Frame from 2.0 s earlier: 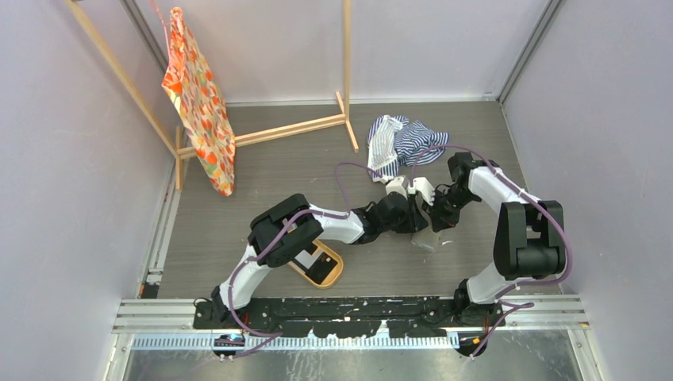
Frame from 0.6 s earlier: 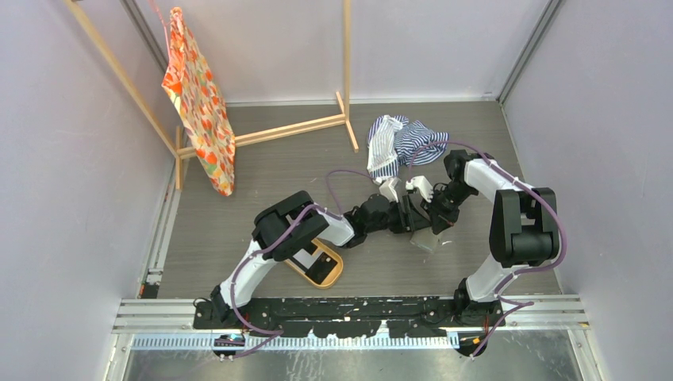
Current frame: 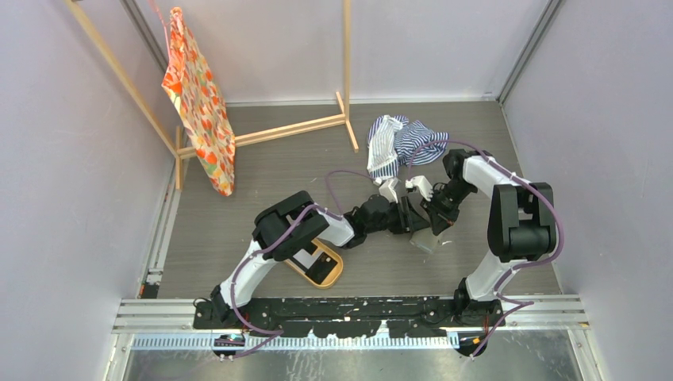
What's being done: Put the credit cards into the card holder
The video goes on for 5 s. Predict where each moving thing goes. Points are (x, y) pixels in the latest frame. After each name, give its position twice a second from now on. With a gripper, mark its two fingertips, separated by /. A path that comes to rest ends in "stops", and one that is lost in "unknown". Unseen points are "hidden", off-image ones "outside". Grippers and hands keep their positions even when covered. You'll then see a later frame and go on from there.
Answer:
robot's left gripper: (420, 227)/(429, 226) (420, 228)/(429, 227) (414, 232)/(424, 231) (398, 233)/(406, 233) (411, 236)/(413, 237) (429, 234)/(430, 234) stops

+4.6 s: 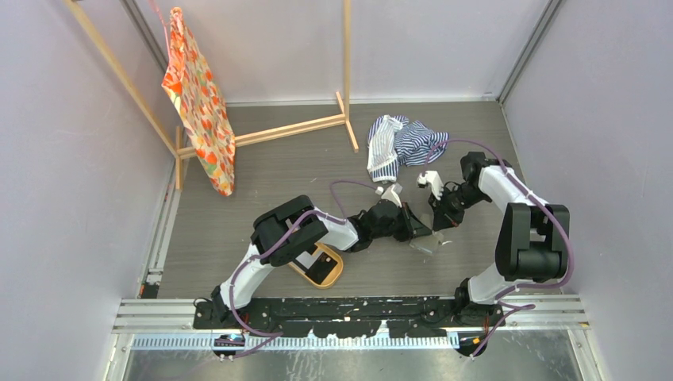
grey-green card holder: (425, 234) (421, 233) (419, 232) (419, 232) (418, 231) (418, 225) stops
robot's left gripper: (427, 231)/(428, 231) (426, 230)/(428, 229) (408, 210)/(417, 213) (368, 217)/(387, 222) (401, 237)/(409, 238) (416, 243)/(423, 244) (384, 233)/(400, 244) (378, 193)/(392, 197) (391, 209)/(403, 212) (394, 208)/(408, 211) (397, 205)/(411, 209)
robot's right gripper: (434, 228)/(434, 228) (437, 223)/(438, 222) (433, 201)/(445, 192) (433, 213)/(441, 214) (430, 217)/(433, 218) (406, 204)/(410, 202) (423, 190)/(434, 180) (419, 209)/(426, 205) stops

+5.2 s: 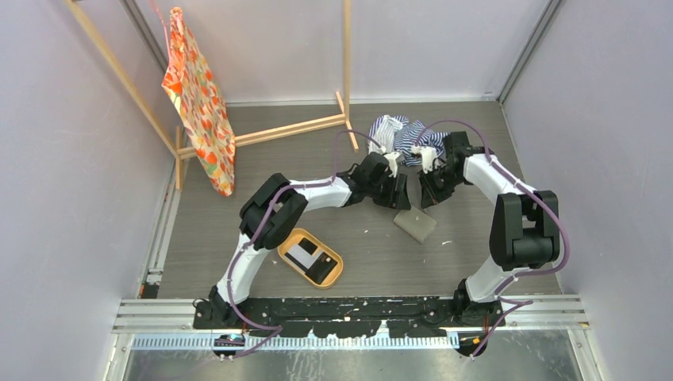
robot's right gripper: (423, 206)/(423, 206) (423, 208)/(423, 208) (417, 215)/(417, 215) (415, 217)/(415, 217) (415, 215)/(415, 215) (413, 218)/(413, 218) stops

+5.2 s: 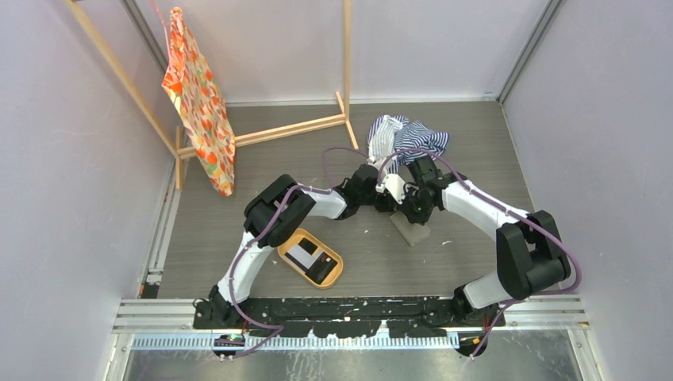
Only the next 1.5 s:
robot's left gripper: (407, 210)/(410, 210) (398, 211)/(405, 211) (356, 188)/(371, 195) (292, 173)/(319, 187)
robot's right gripper: (412, 222)/(412, 222) (410, 223)/(421, 210) (440, 198)/(465, 184) (456, 153)/(488, 151)

